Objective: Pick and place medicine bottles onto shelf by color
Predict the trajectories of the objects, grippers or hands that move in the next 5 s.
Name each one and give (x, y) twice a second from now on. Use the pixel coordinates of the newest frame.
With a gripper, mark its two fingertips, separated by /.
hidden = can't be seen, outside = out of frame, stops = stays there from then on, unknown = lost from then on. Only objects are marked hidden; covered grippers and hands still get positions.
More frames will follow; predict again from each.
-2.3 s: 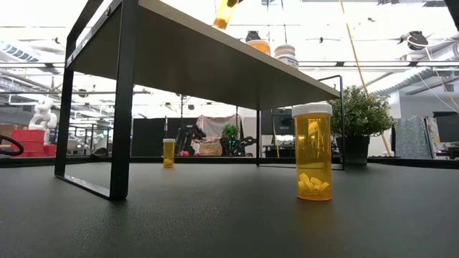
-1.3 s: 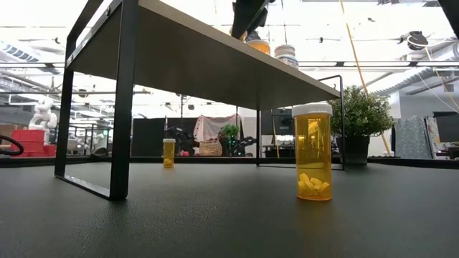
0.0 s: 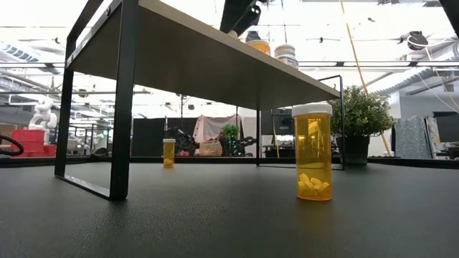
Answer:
right gripper: (221, 34)/(235, 39) outside outside (303, 7)/(306, 11) (292, 5)/(296, 10) (289, 9)/(292, 12) (288, 8)/(292, 11) (286, 6)/(290, 10) (282, 11)/(286, 17) (278, 9)/(280, 23) (271, 11)/(274, 27)

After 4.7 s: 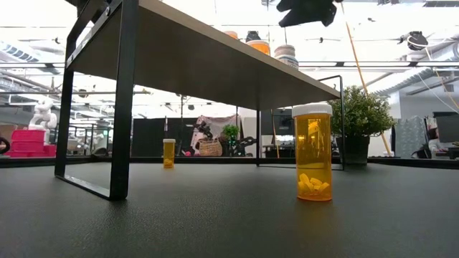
left gripper: outside (160, 118)/(166, 114) (158, 126)/(163, 122) (158, 128)/(163, 125) (158, 128)/(162, 125) (158, 127)/(164, 124) (165, 131)/(171, 132) (171, 139)/(174, 140) (176, 148)/(173, 148) stops
right gripper: (277, 8)/(278, 25) (267, 11)/(270, 25) (256, 8)/(259, 12) (249, 6)/(257, 19) (257, 12)/(263, 28) (255, 14)/(261, 32) stops

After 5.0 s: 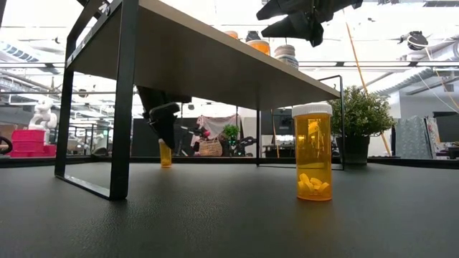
amber pill bottle with white cap: (166, 153) (164, 148) (156, 131) (144, 105) hidden (172, 13) hidden hidden hidden hidden hidden
left gripper: (173, 149)/(170, 148) (171, 143)/(168, 142) (164, 127)/(160, 125) (151, 88)/(148, 87) (157, 38)/(153, 39) (178, 21)/(170, 22) (190, 20)/(181, 22) (193, 30)/(183, 32) (193, 36)/(183, 38) (193, 37)/(179, 42) (194, 39)/(174, 45)

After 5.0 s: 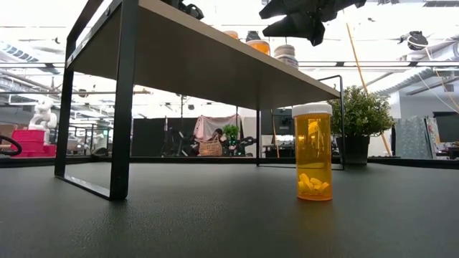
right gripper: (260, 15)/(263, 33) (260, 15)/(263, 33) (260, 9)/(262, 31) (278, 10)/(280, 14) (300, 11)/(304, 16) (282, 4)/(287, 9) (292, 26)/(300, 32) (300, 70)/(307, 75) (301, 93)/(311, 96) (299, 121)/(315, 120) (301, 128)/(316, 127)

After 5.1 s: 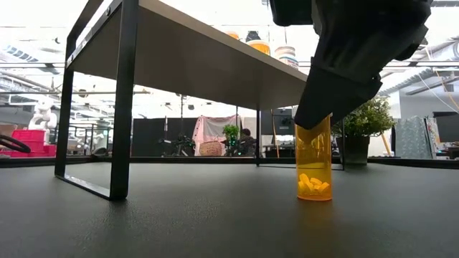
amber pill bottle with white cap: (313, 152) (313, 152) (296, 92) (270, 3) hidden hidden hidden hidden hidden hidden (211, 28)
right gripper: (302, 128)/(316, 127) (302, 129)/(315, 128) outside outside outside outside outside outside outside outside (199, 21)/(219, 29)

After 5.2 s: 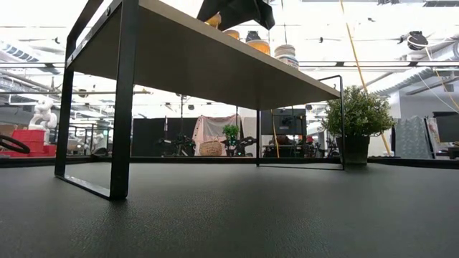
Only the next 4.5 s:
amber pill bottle with white cap: (211, 28) (209, 31) (208, 34) stops

